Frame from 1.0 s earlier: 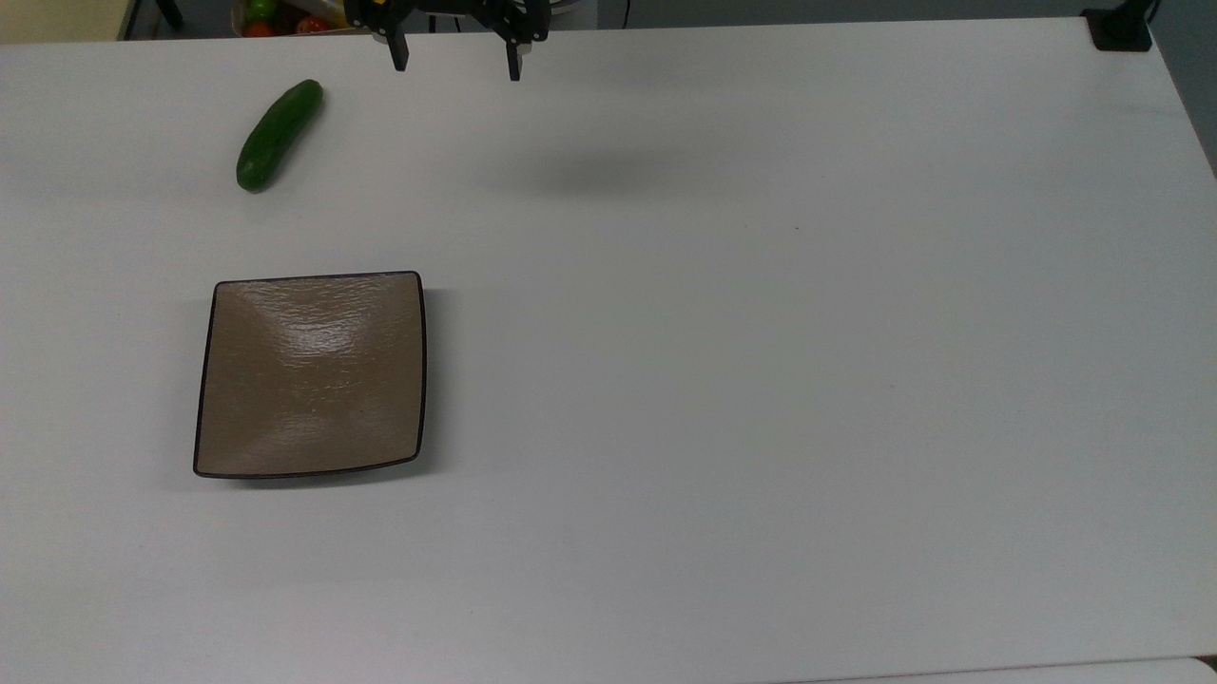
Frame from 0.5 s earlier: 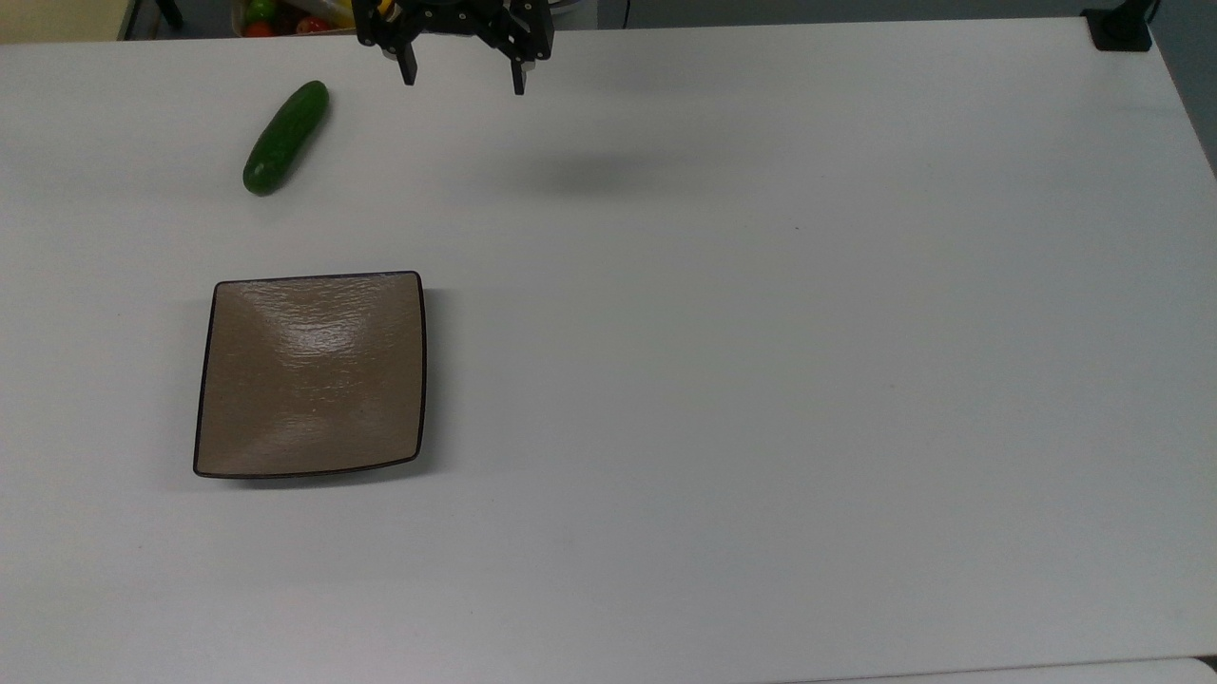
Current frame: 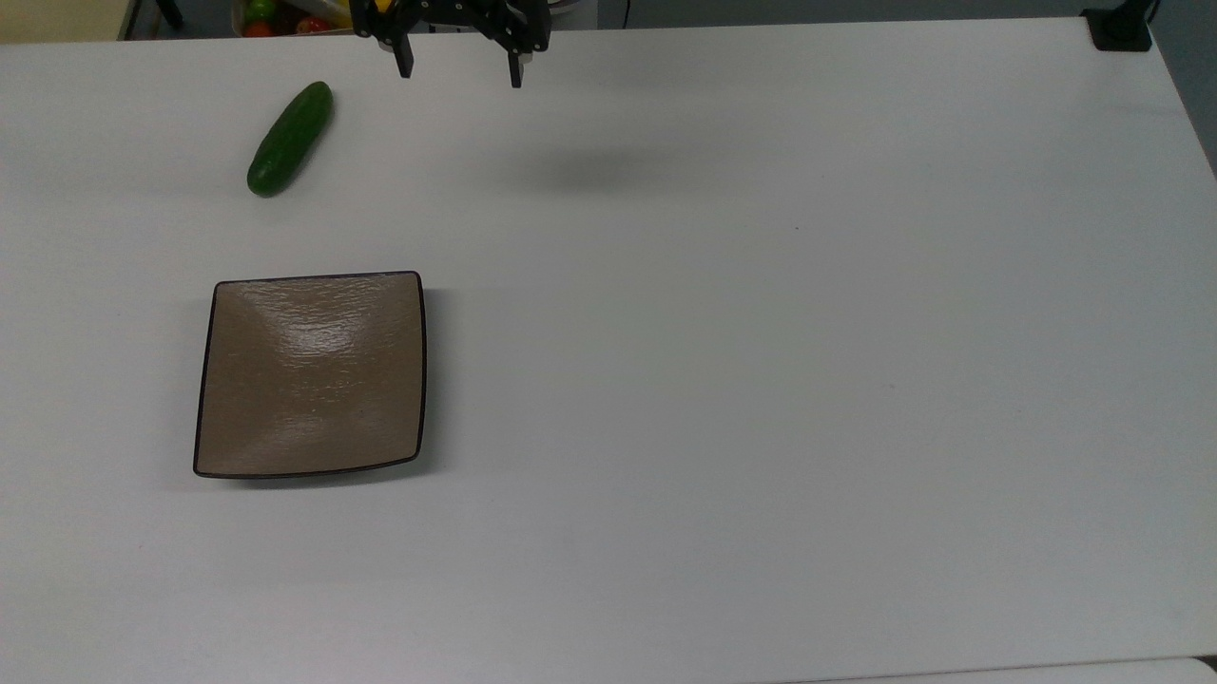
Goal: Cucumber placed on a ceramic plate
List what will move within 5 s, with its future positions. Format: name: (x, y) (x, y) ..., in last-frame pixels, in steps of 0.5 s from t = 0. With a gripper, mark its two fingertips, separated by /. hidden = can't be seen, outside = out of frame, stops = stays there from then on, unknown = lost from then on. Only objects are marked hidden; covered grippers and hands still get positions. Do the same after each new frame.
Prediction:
green cucumber: (289, 139) (293, 139) (294, 139) (289, 139) (292, 139) (292, 140) (299, 153) (297, 163) (280, 190) (298, 257) (330, 346)
gripper: (415, 76)/(514, 84) (321, 40)/(413, 58) (217, 35)/(297, 55) (227, 90)/(298, 108) (241, 123)/(311, 139) (274, 153)/(318, 163) (290, 171)/(324, 181) (290, 176)/(329, 186) (263, 179)/(306, 188) (290, 299)/(329, 310) (274, 343)/(347, 377)

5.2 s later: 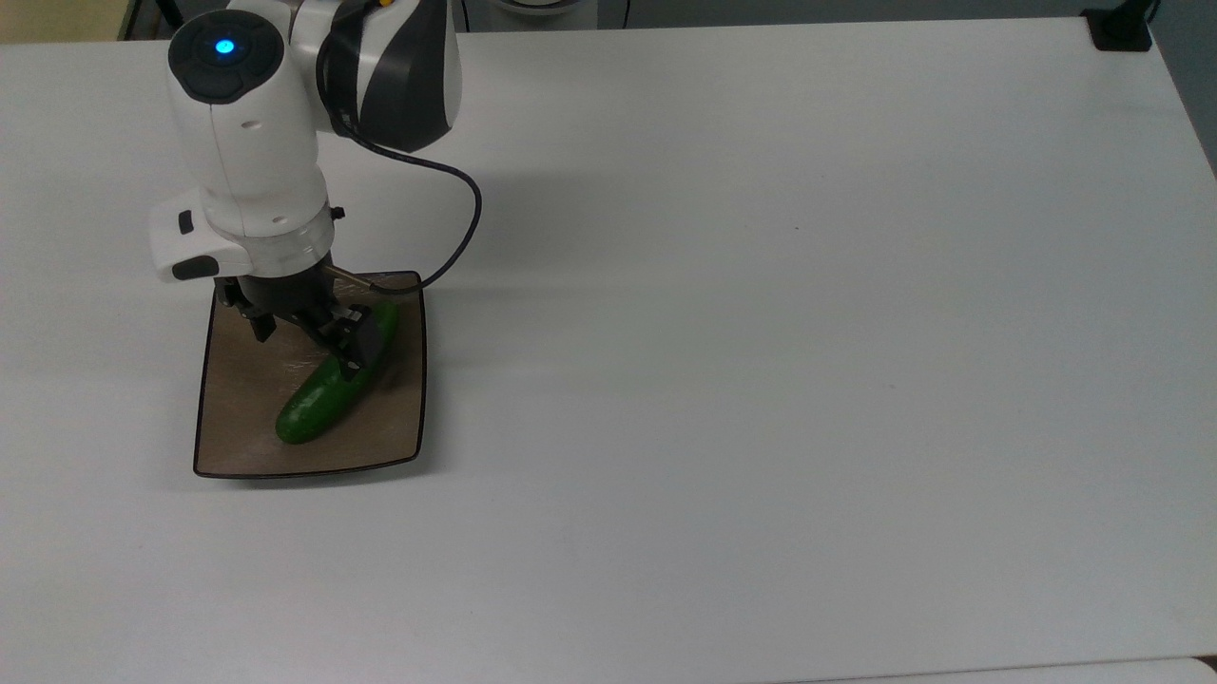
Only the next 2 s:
gripper: (268, 341)/(344, 378) (264, 271)/(344, 312) (310, 93)/(402, 120) (393, 71)/(492, 77) (434, 71)/(532, 81)

